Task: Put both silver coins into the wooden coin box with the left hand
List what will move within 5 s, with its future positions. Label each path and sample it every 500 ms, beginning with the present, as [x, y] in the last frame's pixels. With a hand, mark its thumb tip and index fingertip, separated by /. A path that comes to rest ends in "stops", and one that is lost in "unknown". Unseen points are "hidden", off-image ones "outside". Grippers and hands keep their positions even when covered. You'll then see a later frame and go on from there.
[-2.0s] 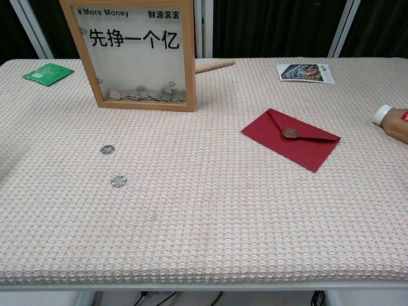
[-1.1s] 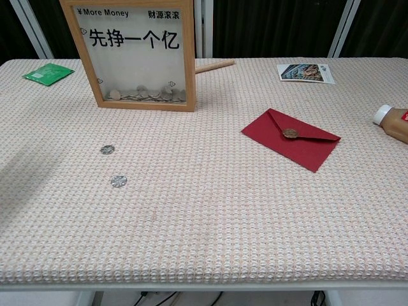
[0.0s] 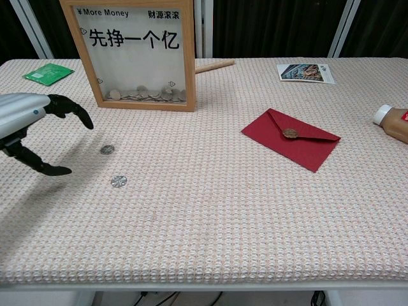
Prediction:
silver coin: [107, 150] [107, 150] [107, 150] [107, 150] [108, 150] [108, 149] [110, 146] [112, 144] [114, 144] stops
left robot hand: [71, 171]/[91, 128] [90, 175]/[107, 136] [91, 166]/[104, 140] [96, 161]/[106, 145] [100, 158]/[110, 148] [101, 155]/[112, 148] [106, 149]/[114, 147] [109, 146]/[116, 146] [111, 146]/[118, 147] [114, 147]/[120, 146] [117, 147]/[122, 145]

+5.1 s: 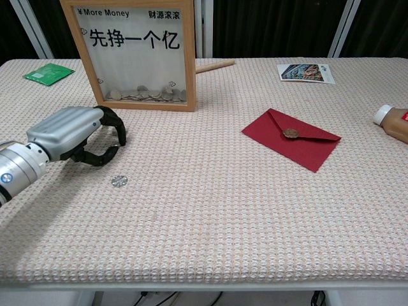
silver coin: [116, 147] [115, 146] [114, 146] [113, 144] [113, 139] [73, 77] hidden hidden hidden hidden hidden
left robot hand: [117, 147]/[122, 145] [117, 149]/[121, 141] [116, 149]/[115, 141] [114, 144]/[113, 140] [115, 140]/[113, 137] [72, 78]/[70, 73] outside outside outside outside outside

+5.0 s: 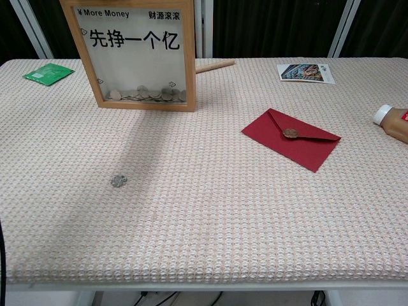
silver coin: hidden [152, 77] [159, 95] stops
left robot hand: outside outside outside [44, 91]/[54, 49] [56, 185]/[76, 141] [96, 203]/[113, 165] [107, 194]/[120, 168] [112, 190]/[122, 176] [115, 187]/[125, 179] [119, 184]/[128, 177] [121, 182]/[129, 171]

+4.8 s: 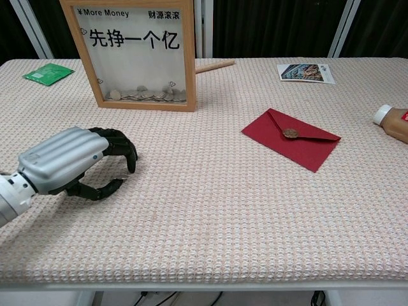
silver coin: [120, 180] [118, 182] [119, 177] [115, 156] hidden hidden hidden hidden hidden [151, 94] [151, 94]
left robot hand: [122, 181]/[131, 172] [119, 182]/[124, 170] [119, 177]/[119, 173] [116, 157]/[115, 154] outside outside outside outside outside outside outside

